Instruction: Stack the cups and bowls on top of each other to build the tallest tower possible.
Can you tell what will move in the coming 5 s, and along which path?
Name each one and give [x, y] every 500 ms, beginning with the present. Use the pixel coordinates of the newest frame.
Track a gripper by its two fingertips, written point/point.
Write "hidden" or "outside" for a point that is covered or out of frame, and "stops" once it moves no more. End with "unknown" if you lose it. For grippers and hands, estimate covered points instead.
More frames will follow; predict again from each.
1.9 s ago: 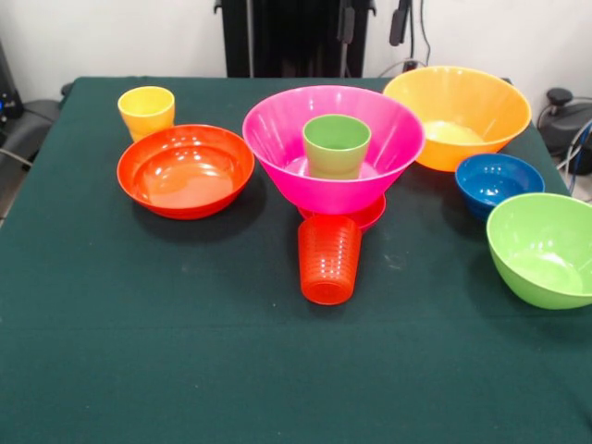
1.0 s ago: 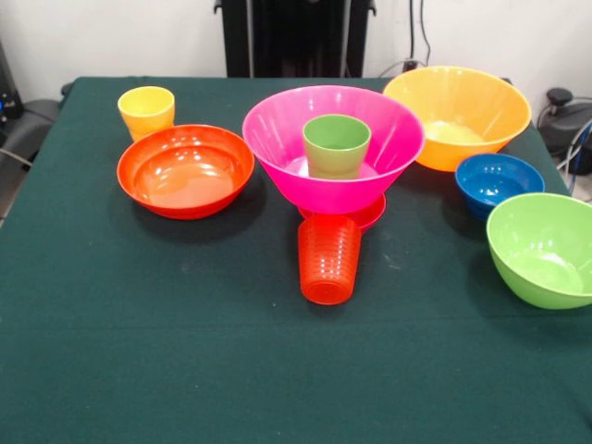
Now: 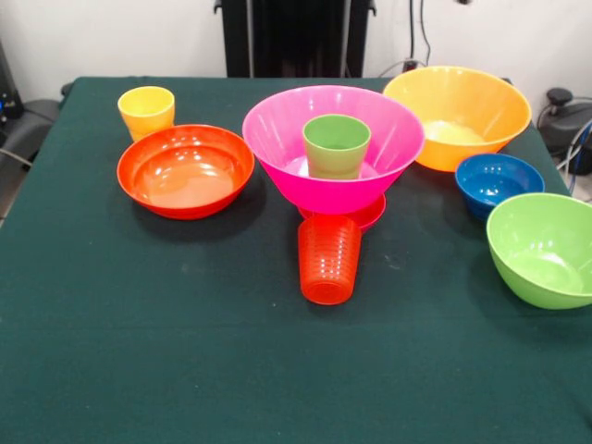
robot gripper: [462, 2]/[508, 0] [543, 19]/[582, 8] [568, 55]/[590, 45] [549, 105]/[584, 96] [524, 131]/[566, 121] [509, 144]/[550, 134] [504, 156]/[543, 148] [498, 170]/[535, 162] [493, 170]/[530, 163] [494, 167]/[530, 160] [497, 166]/[532, 158]

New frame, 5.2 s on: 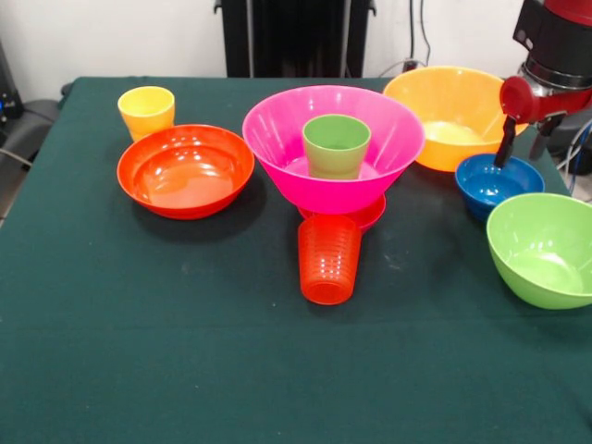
robot gripper: [499, 166]/[534, 158] [505, 172]/[540, 164] [503, 176]/[538, 167] [496, 181]/[532, 172] [500, 185]/[536, 176] [502, 184]/[537, 175] [505, 182]/[540, 173] [507, 180]/[541, 171] [505, 177]/[538, 169] [504, 173]/[537, 165] [506, 169]/[537, 161]

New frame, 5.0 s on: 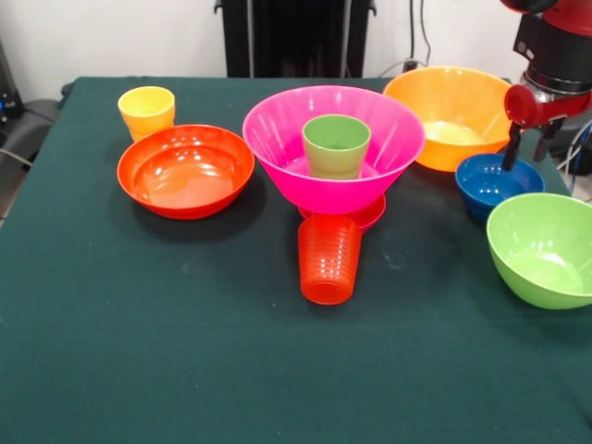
small blue bowl: [499, 188] [499, 188] [499, 188] [499, 188] [499, 188] [496, 189] [492, 189] [490, 188] [488, 187] stops
robot gripper: [506, 169]/[537, 161] [512, 170]/[542, 162] [516, 174]/[548, 166] [512, 178]/[543, 169] [511, 184]/[542, 175] [513, 188]/[537, 180] [512, 186]/[526, 180] [512, 183]/[525, 177] [512, 179]/[526, 174] stops

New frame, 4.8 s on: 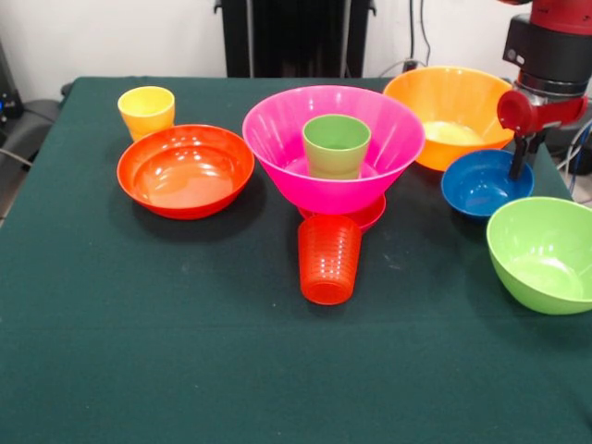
small blue bowl: [487, 186] [484, 182] [488, 179] [509, 154] [526, 118] [554, 64] [551, 29] [552, 4] [563, 0] [561, 0] [526, 22]
robot gripper: [513, 178]/[527, 172] [512, 175]/[525, 169] [518, 171]/[532, 166] [538, 147]/[553, 142] [558, 109]/[573, 103] [589, 52]/[590, 46] outside outside outside outside outside

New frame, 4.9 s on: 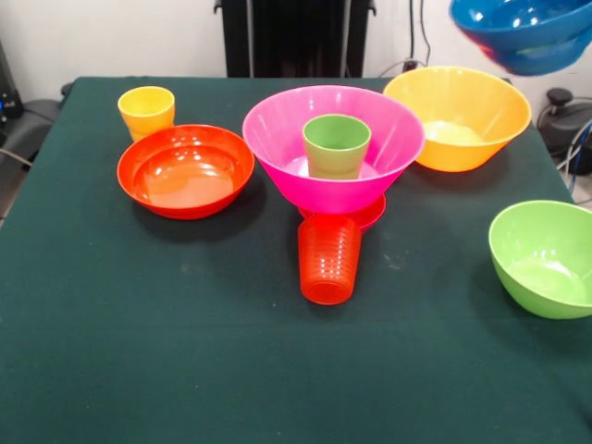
small blue bowl: [531, 17] [509, 41] [489, 48] [463, 49] [429, 56] [401, 62] [386, 60] [380, 54] [376, 53] [357, 57] [346, 61]
robot gripper: outside [553, 26]/[579, 23] [544, 21]/[571, 20] [517, 22]/[545, 23] [481, 34]/[509, 35] [451, 46]/[476, 47] [435, 44]/[459, 44] [428, 36]/[452, 36] [423, 34]/[447, 34] [403, 41]/[427, 40] [392, 46]/[415, 45]

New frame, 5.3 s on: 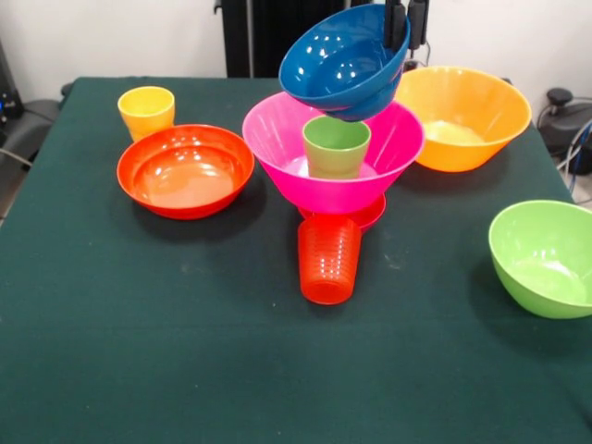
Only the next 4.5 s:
small blue bowl: [346, 63] [336, 67] [339, 69] [352, 69] [363, 71] [354, 73] [329, 75] [320, 76] [318, 75] [314, 73]
robot gripper: [391, 48]/[415, 47] [382, 53]/[405, 53] [385, 56]/[408, 56] [398, 56]/[420, 56] [407, 58]/[429, 57] [398, 63]/[420, 62] [373, 66]/[394, 66] [364, 67]/[385, 68] [361, 68]/[382, 69] [357, 66]/[379, 68]

